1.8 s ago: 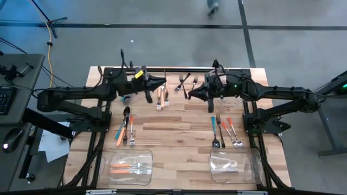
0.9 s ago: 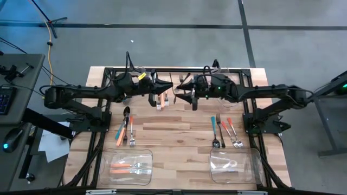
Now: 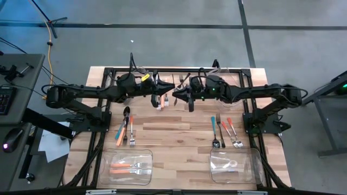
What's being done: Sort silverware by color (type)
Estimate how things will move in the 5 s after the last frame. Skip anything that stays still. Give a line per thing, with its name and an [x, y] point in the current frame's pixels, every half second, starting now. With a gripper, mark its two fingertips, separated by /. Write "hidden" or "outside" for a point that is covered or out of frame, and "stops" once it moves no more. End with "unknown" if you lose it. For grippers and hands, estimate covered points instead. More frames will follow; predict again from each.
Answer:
black fork: [175, 90] [177, 88] [198, 83] [203, 82] [208, 104] [218, 139] [232, 161] [231, 165] stops
robot's left gripper: [175, 86]/[175, 86] [173, 84]/[173, 87] [160, 88]/[161, 92] [156, 91]/[156, 91] [156, 91]/[156, 91] [156, 91]/[156, 91] [156, 88]/[156, 88] stops
robot's right gripper: [173, 94]/[173, 93] [177, 92]/[177, 92] [197, 87]/[197, 87] [201, 86]/[201, 86] [200, 98]/[200, 98] [226, 148]/[226, 148] [240, 165]/[240, 165] [237, 167]/[237, 167] [235, 167]/[235, 166] [236, 169]/[236, 167] [238, 172]/[237, 165]

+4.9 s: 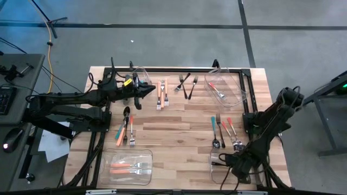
robot's left gripper: [156, 87]/[156, 87] [156, 87]/[156, 87] [155, 87]/[155, 87] [156, 91]/[156, 91] [156, 91]/[156, 91] [156, 91]/[156, 91] [156, 91]/[156, 91] [157, 91]/[157, 91] [152, 97]/[156, 99] [155, 107]/[159, 108] [158, 109]/[162, 110]
robot's right gripper: [238, 172]/[237, 165] [209, 134]/[211, 128] [183, 97]/[185, 91] [179, 89]/[180, 83] [179, 91]/[180, 85] stops

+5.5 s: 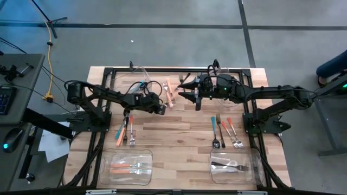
orange-handled fork: [168, 100] [171, 103] [171, 107] [172, 108] [173, 110] [173, 112] [173, 112] [175, 112] [180, 114] [186, 116] [184, 110]
robot's right gripper: [179, 92]/[180, 86] [179, 93]/[180, 87] [180, 96]/[181, 91] [183, 113]/[183, 107] [182, 118]/[183, 112] [181, 117]/[182, 111] [181, 119]/[182, 114] [182, 118]/[182, 117] [186, 119]/[186, 119] [197, 122]/[197, 121] [191, 117]/[191, 116]

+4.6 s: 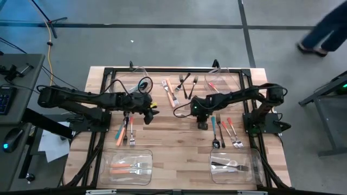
orange-handled fork: [187, 116] [184, 109] [182, 103] [181, 98] [177, 95] [172, 95] [172, 96] [172, 96] [172, 96] [163, 97] [152, 97]
robot's left gripper: [157, 108]/[159, 112] [162, 107]/[163, 110] [169, 98]/[170, 103] [171, 96]/[172, 100] [171, 95]/[172, 100] [172, 97]/[172, 102] [175, 96]/[176, 101] [176, 98]/[176, 99] [176, 100]/[176, 100] [167, 100]/[167, 100] [153, 96]/[153, 96]
robot's right gripper: [197, 122]/[197, 121] [187, 115]/[188, 114] [177, 103]/[177, 102] [176, 102]/[176, 101] [174, 106]/[174, 105] [171, 102]/[171, 102] [171, 104]/[171, 103] [171, 104]/[171, 104] [171, 106]/[171, 102] [186, 103]/[187, 98] [194, 102]/[195, 98]

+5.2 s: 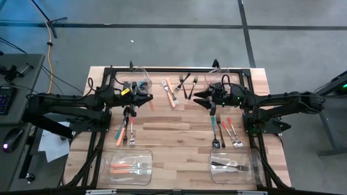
orange-handled fork: [150, 97] [150, 97] [139, 120] [129, 143] [125, 161] [129, 167] [130, 165] [130, 164] [130, 163] stops
robot's left gripper: [153, 96]/[153, 97] [153, 97]/[153, 97] [153, 97]/[153, 97] [145, 123]/[145, 124] [127, 165]/[127, 166] [125, 165]/[125, 166] [126, 164]/[126, 165] [129, 162]/[128, 163] [129, 161]/[128, 164] [129, 160]/[128, 166] [129, 158]/[127, 164]
robot's right gripper: [193, 99]/[193, 95] [193, 98]/[193, 98] [193, 100]/[193, 100] [193, 100]/[193, 100] [193, 102]/[193, 102] stops

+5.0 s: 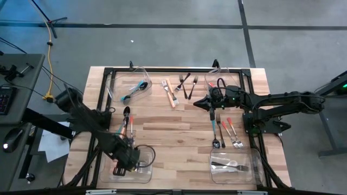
robot's left gripper: [129, 158]/[127, 164] [139, 113]/[140, 120] [145, 85]/[146, 92] [153, 90]/[155, 95] [154, 91]/[155, 95] [155, 93]/[155, 93] stops
robot's right gripper: [193, 104]/[193, 104] [193, 104]/[193, 104] [193, 101]/[193, 101] [193, 100]/[193, 100] [193, 100]/[193, 100] [193, 100]/[193, 100] [189, 93]/[189, 93] [184, 79]/[184, 78] [188, 83]/[193, 82] [189, 88]/[193, 87] [189, 89]/[193, 89]

